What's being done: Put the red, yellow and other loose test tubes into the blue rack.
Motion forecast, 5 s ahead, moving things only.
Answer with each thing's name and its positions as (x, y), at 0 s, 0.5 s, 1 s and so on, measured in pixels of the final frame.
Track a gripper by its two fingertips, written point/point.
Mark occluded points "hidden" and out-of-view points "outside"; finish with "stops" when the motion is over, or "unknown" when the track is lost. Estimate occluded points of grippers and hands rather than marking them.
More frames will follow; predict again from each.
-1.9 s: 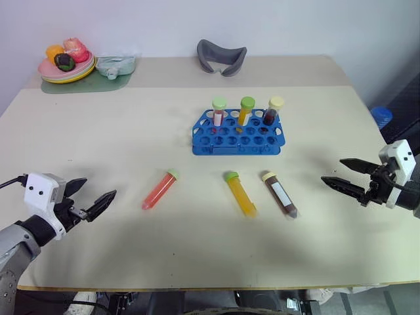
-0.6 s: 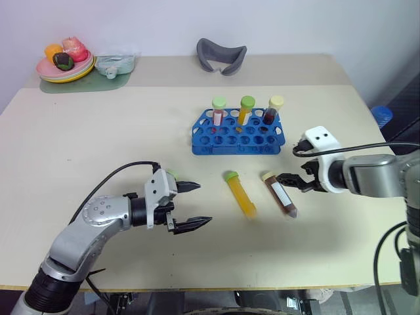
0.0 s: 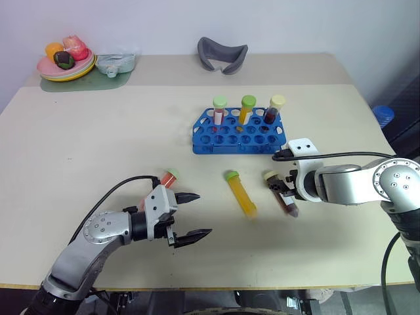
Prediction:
brown test tube with cream cap: (282, 194) (281, 183) (264, 173) (261, 171) (261, 171) (267, 156) (276, 130) (281, 112) (279, 119) (277, 128) (274, 129)
left gripper: (200, 196)/(213, 230) (199, 194)/(211, 226) (197, 182)/(210, 213) (186, 177)/(199, 207) (187, 177)/(201, 207) (190, 174)/(205, 203) (194, 169)/(210, 198) (204, 159)/(222, 187) (211, 155)/(230, 182) (210, 157)/(230, 185) (183, 158)/(200, 183)
right gripper: (269, 186)/(289, 177) (269, 171)/(277, 168) (261, 159)/(266, 157) (248, 166)/(266, 157) (245, 172)/(265, 161) (253, 154)/(270, 147) (264, 126)/(281, 121) (272, 106)/(289, 102) (271, 110)/(288, 110) (267, 108)/(300, 105) (261, 144)/(288, 125)

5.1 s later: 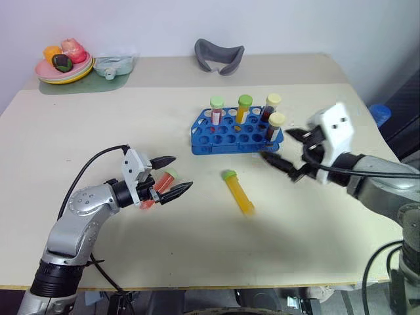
yellow test tube with green cap: (238, 194) (240, 194) (238, 193) (247, 187) (245, 115) (244, 117) (243, 119) (241, 129) (245, 129) (243, 129) (248, 130)
left gripper: (177, 158)/(193, 182) (177, 164)/(192, 191) (182, 167)/(198, 195) (184, 171)/(199, 198) (183, 166)/(200, 192) (185, 156)/(203, 180) (186, 148)/(206, 170) (185, 150)/(205, 172) (167, 140)/(188, 160) (146, 178)/(166, 189) (155, 177)/(173, 189)
right gripper: (259, 153)/(285, 131) (226, 186)/(251, 173) (227, 189)/(247, 177) (234, 182)/(247, 174) (235, 104)/(255, 98) (235, 107)/(253, 103) (234, 110)/(251, 107) (227, 110)/(260, 100) (215, 110)/(246, 80) (229, 200)/(236, 161) (222, 202)/(230, 163)

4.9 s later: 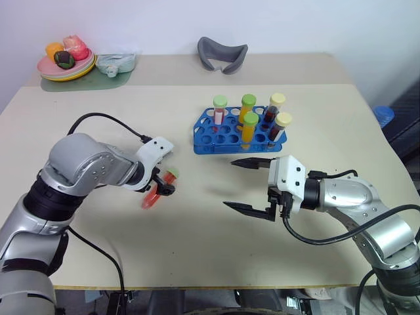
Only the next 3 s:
red test tube with light green cap: (160, 189) (158, 187) (157, 180) (206, 125) (225, 119) (228, 123) (225, 130)
left gripper: (154, 177)/(174, 190) (157, 176)/(171, 185) (160, 169)/(170, 175) (202, 111)/(217, 115) (220, 107)/(237, 111) (224, 111)/(240, 115) (213, 102)/(236, 116)
right gripper: (222, 202)/(230, 163) (219, 203)/(227, 164) (216, 202)/(224, 163) (235, 179)/(256, 156) (245, 170)/(270, 153) (247, 167)/(272, 150) (250, 166)/(275, 149)

